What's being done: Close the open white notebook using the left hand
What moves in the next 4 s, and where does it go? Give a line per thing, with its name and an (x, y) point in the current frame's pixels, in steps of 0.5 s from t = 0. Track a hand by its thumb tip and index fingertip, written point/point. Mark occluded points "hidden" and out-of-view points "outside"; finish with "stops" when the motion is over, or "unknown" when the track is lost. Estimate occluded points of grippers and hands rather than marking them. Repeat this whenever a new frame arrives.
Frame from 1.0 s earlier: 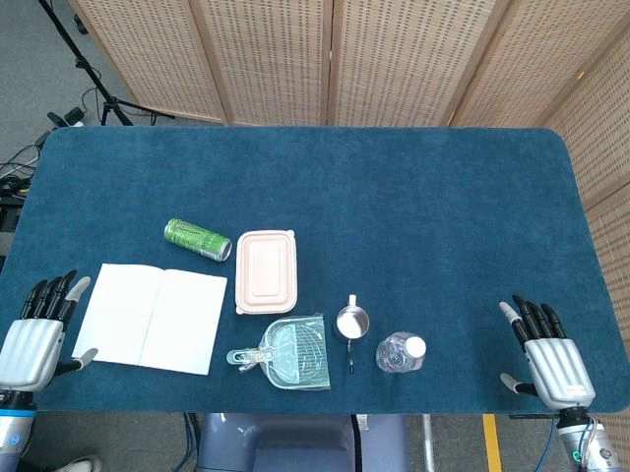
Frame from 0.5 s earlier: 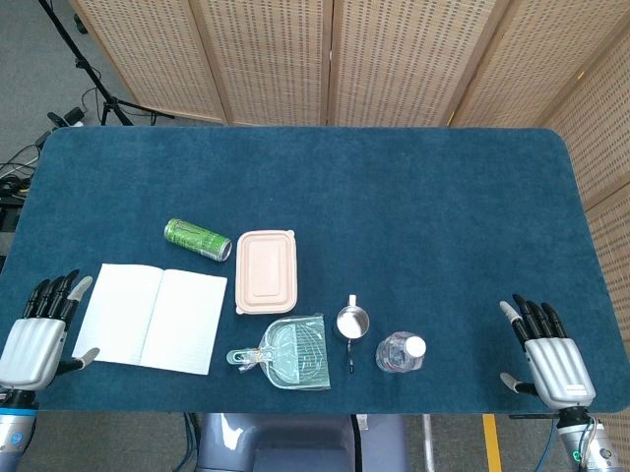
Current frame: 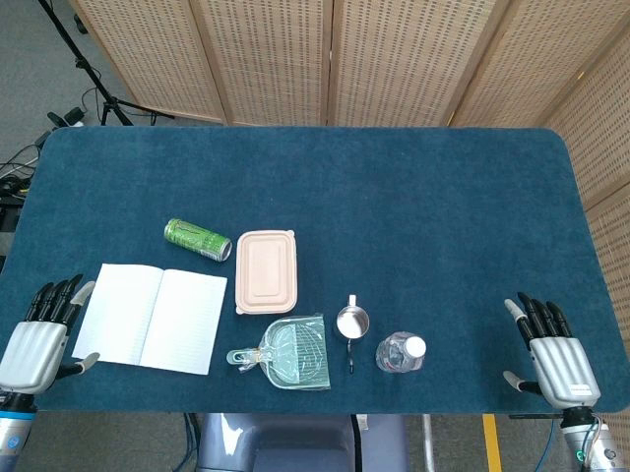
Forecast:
white notebook: (152, 318) (152, 318) (152, 318) (152, 318) (152, 318) (152, 318) (153, 315) (161, 301) (182, 311)
left robot hand: (98, 355)/(93, 282) (93, 366)/(96, 295) (93, 375)/(99, 306) (101, 370)/(113, 304) (106, 366)/(120, 301) (109, 364)/(123, 299) (108, 359)/(125, 296) (115, 344)/(129, 289) (131, 340)/(132, 286)

